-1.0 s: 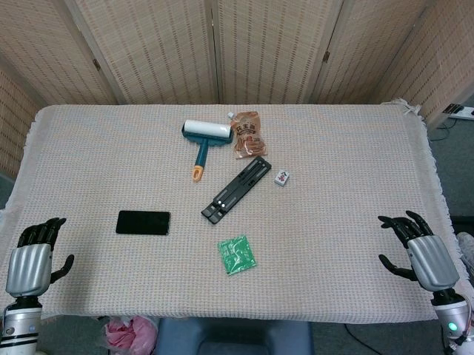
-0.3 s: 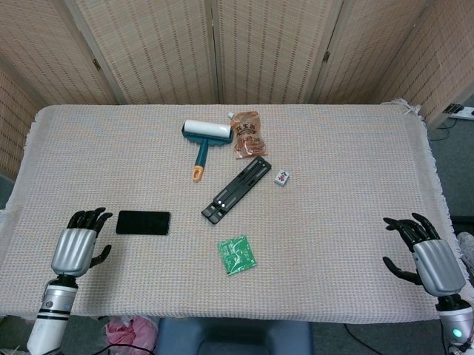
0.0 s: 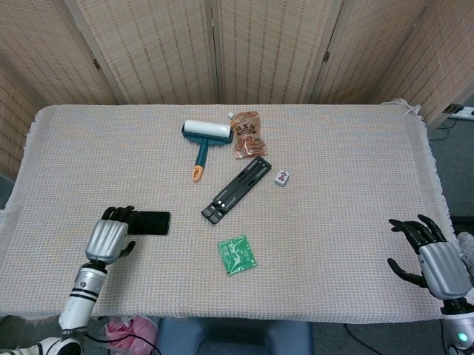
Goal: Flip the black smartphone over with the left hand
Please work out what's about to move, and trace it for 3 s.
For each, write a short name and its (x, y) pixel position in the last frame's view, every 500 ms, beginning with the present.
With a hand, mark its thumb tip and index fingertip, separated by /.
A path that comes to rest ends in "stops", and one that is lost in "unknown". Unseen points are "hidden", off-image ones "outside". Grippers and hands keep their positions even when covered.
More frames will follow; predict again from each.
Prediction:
black smartphone with blue back: (143, 223) (143, 223) (143, 223) (143, 222) (140, 217) (135, 214) (133, 204)
left robot hand: (133, 243)/(137, 213) (144, 241)/(149, 214) (145, 238)/(148, 211) (143, 234)/(146, 209) (140, 227)/(140, 207) (133, 217)/(132, 206) (121, 203)/(120, 174)
right robot hand: (389, 260)/(392, 229) (392, 260)/(396, 230) (394, 260)/(398, 230) (396, 260)/(399, 230) (397, 260)/(401, 230) (398, 260)/(402, 231) (401, 260)/(406, 230)

